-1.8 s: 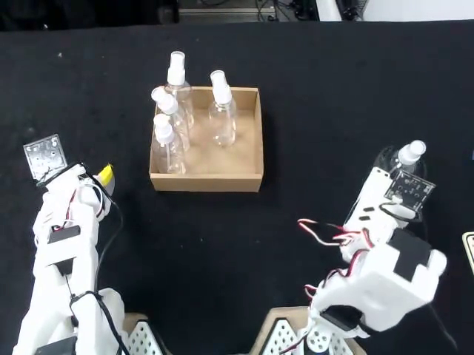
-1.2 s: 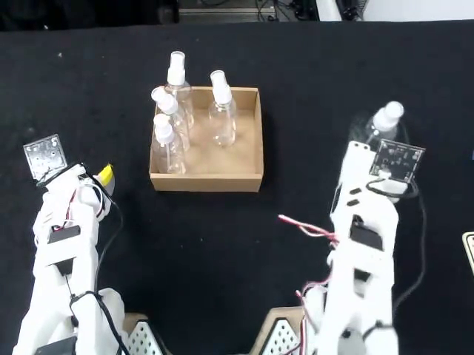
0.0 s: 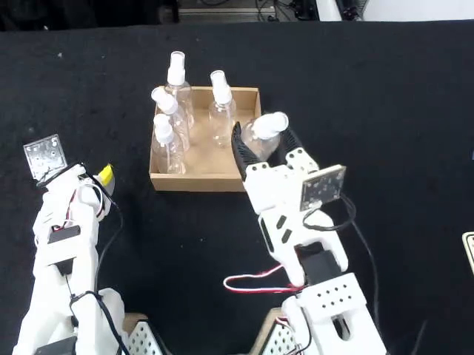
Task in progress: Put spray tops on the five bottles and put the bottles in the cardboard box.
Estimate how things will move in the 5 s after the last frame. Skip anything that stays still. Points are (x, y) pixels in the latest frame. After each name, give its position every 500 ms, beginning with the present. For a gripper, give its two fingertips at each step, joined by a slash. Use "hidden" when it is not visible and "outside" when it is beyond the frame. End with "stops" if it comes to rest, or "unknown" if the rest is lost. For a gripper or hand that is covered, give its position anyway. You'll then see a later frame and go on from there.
clear spray bottle: (258, 141) (247, 144) (244, 143) (241, 141) (239, 141) (239, 140) (238, 140) (241, 139) (243, 140) (247, 148) (247, 147)
right gripper: (238, 122)/(280, 121) (227, 129)/(263, 121) (225, 130)/(258, 122) (223, 130)/(253, 123) (221, 131)/(250, 124) (221, 131)/(250, 124) (221, 132)/(249, 124) (223, 131)/(252, 121) (224, 130)/(255, 120) (226, 132)/(264, 120) (227, 133)/(265, 120)

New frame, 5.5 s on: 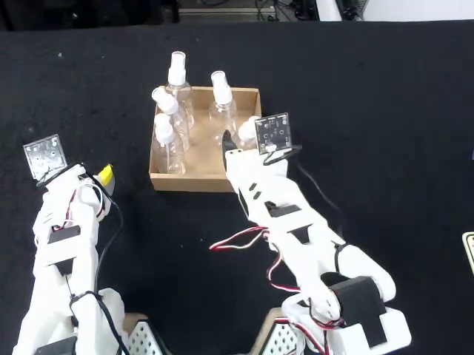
left gripper: (106, 166)/(110, 164) (106, 166)/(110, 164) (106, 166)/(110, 164) (96, 175)/(100, 173) (86, 180)/(91, 178) (76, 173)/(81, 171) (69, 171)/(74, 169) (68, 192)/(73, 191) (73, 232)/(77, 230) (89, 229)/(94, 227) (104, 226)/(110, 225)
right gripper: (227, 130)/(267, 120) (229, 114)/(272, 109) (237, 75)/(286, 77) (295, 109)/(329, 111) (339, 141)/(359, 143) (325, 167)/(341, 168) (314, 194)/(325, 194) (312, 222)/(320, 222) (315, 232)/(321, 232) stops

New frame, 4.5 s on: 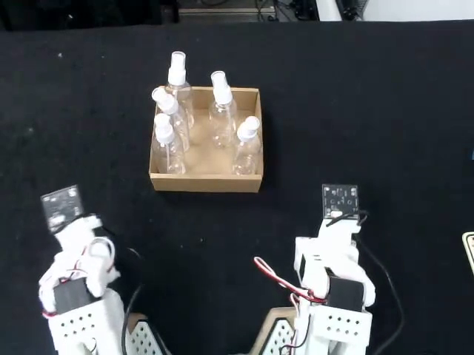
left gripper: (89, 229)/(94, 227) (104, 226)/(110, 225) stops

